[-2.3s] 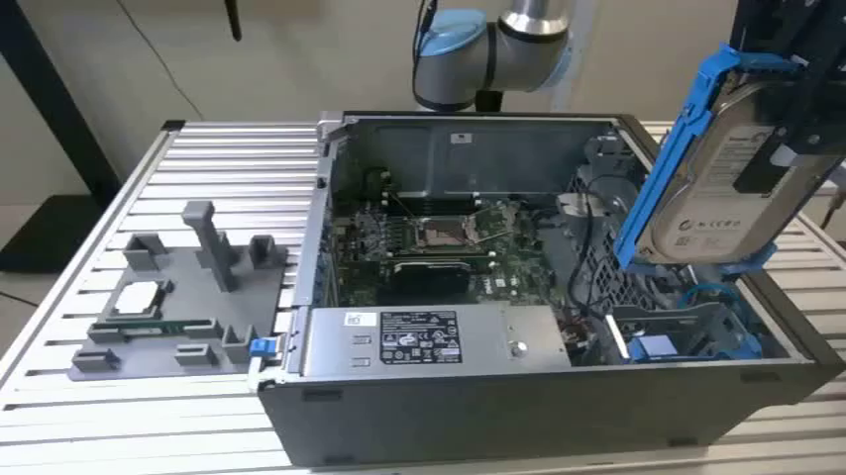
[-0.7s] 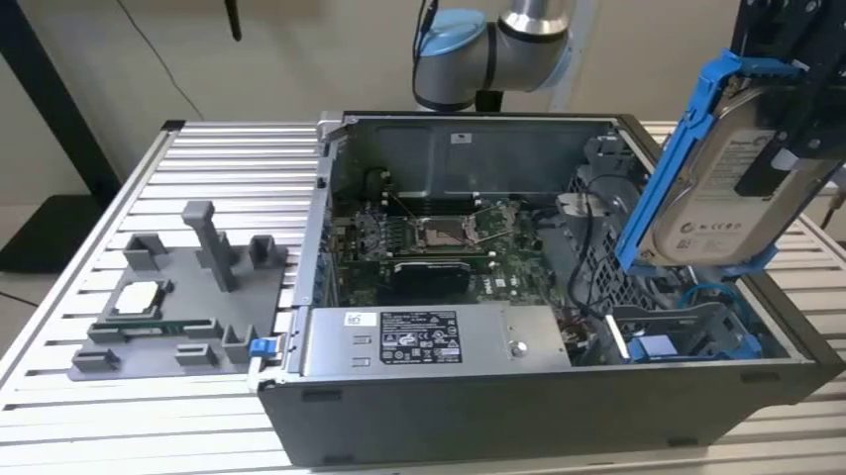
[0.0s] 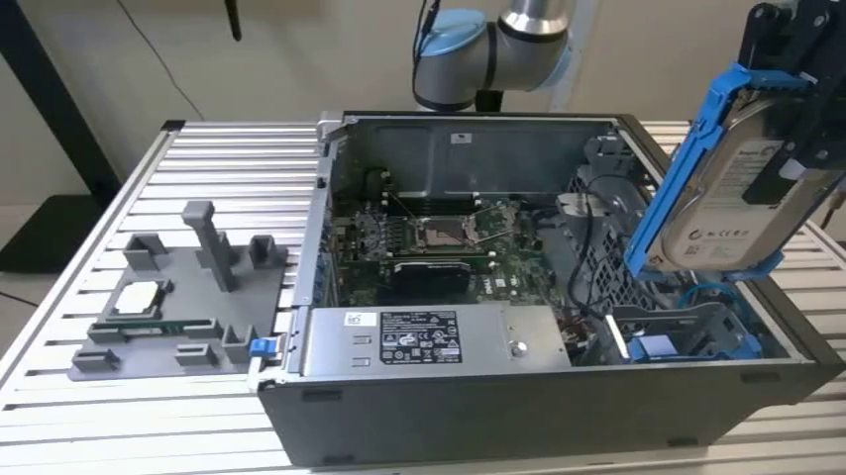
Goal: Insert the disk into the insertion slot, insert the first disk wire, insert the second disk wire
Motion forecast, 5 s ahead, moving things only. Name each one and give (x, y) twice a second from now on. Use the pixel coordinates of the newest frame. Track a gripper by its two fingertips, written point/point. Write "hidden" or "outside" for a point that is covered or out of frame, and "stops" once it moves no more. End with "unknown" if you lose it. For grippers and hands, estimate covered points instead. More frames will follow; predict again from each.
hard disk in blue caddy: (749, 182) (752, 189) (753, 195) (754, 203) (755, 210) (755, 216) (752, 220) (749, 224) (747, 228) (744, 234) (741, 239)
gripper: (749, 185)/(749, 185) (751, 192)/(751, 192) (753, 199)/(753, 199) (753, 205)/(753, 205) (753, 210)/(753, 210) (751, 216)/(751, 216) (748, 221)/(748, 221) (745, 226)/(745, 226) (744, 228)/(744, 228) (746, 235)/(746, 235) (744, 239)/(744, 239)

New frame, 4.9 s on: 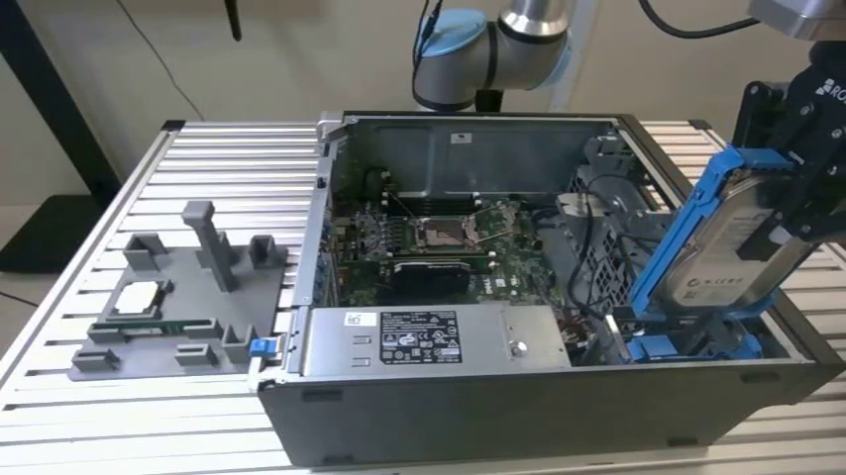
hard disk in blue caddy: (742, 239) (738, 242) (735, 246) (731, 252) (727, 257) (724, 262) (721, 264) (719, 267) (718, 269) (714, 275) (710, 280)
gripper: (744, 238)/(744, 238) (742, 244)/(742, 244) (735, 243)/(735, 243) (732, 248)/(732, 248) (730, 255)/(730, 255) (727, 259)/(727, 259) (725, 262)/(725, 262) (723, 264)/(723, 264) (720, 266)/(720, 266) (716, 270)/(716, 270) (712, 276)/(712, 276)

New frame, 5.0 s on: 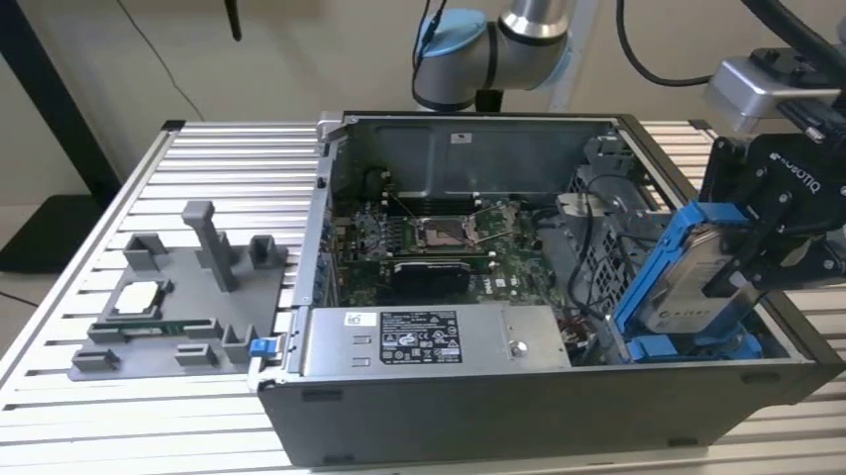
hard disk in blue caddy: (710, 280) (706, 284) (702, 289) (698, 294) (694, 298) (693, 300) (693, 301) (678, 319) (660, 344) stops
gripper: (712, 276)/(712, 276) (708, 282)/(708, 282) (703, 288)/(703, 288) (699, 293)/(699, 293) (696, 297)/(696, 297) (695, 299)/(695, 299) (695, 299)/(695, 299) (689, 284)/(706, 310) (679, 252)/(731, 334) (682, 247)/(736, 329) (688, 237)/(745, 319)

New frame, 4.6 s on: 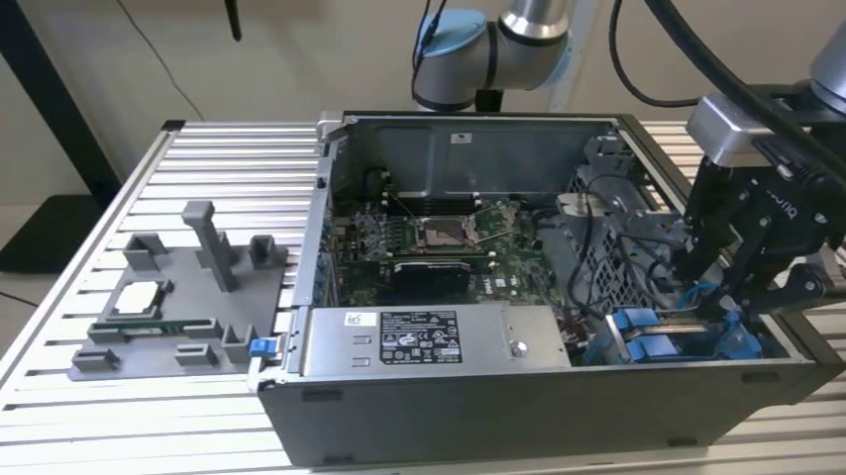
gripper: (683, 246)/(737, 328) (690, 234)/(747, 317) (693, 223)/(753, 306) (688, 215)/(746, 295) (681, 206)/(736, 282) (674, 201)/(727, 275) (677, 203)/(729, 277) (672, 205)/(723, 279) stops

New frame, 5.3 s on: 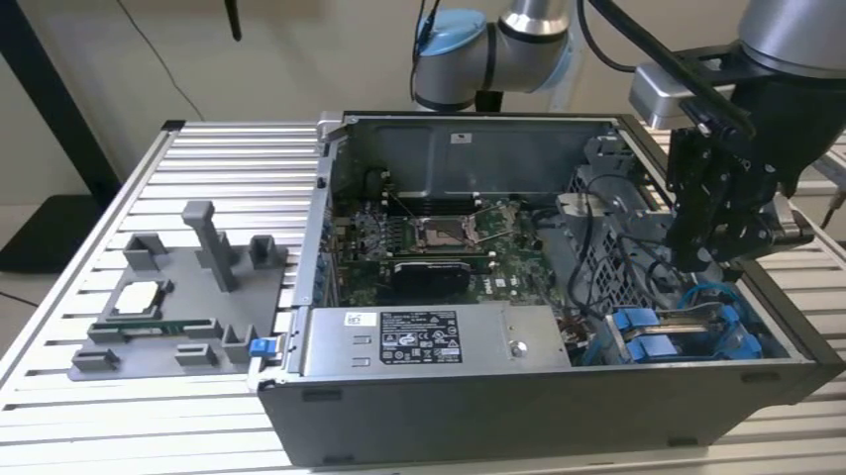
gripper: (669, 209)/(720, 282) (669, 209)/(720, 282) (688, 253)/(688, 253) (688, 253)/(688, 253) (687, 254)/(687, 254) (687, 257)/(687, 257) (689, 262)/(689, 262) (690, 266)/(690, 266) (691, 271)/(691, 271) stops

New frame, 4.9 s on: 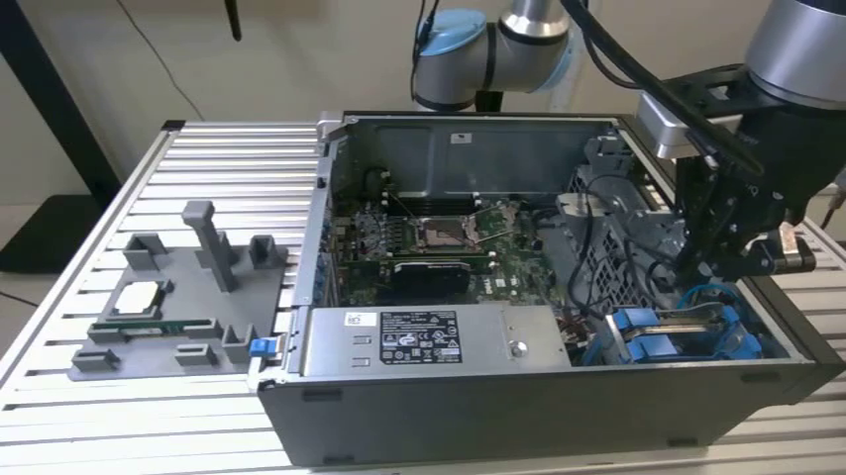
gripper: (692, 272)/(692, 272) (698, 275)/(698, 275) (700, 278)/(700, 278) (704, 281)/(704, 281) (706, 284)/(706, 284) (707, 287)/(707, 287) (707, 289)/(707, 289) (708, 291)/(708, 291) stops

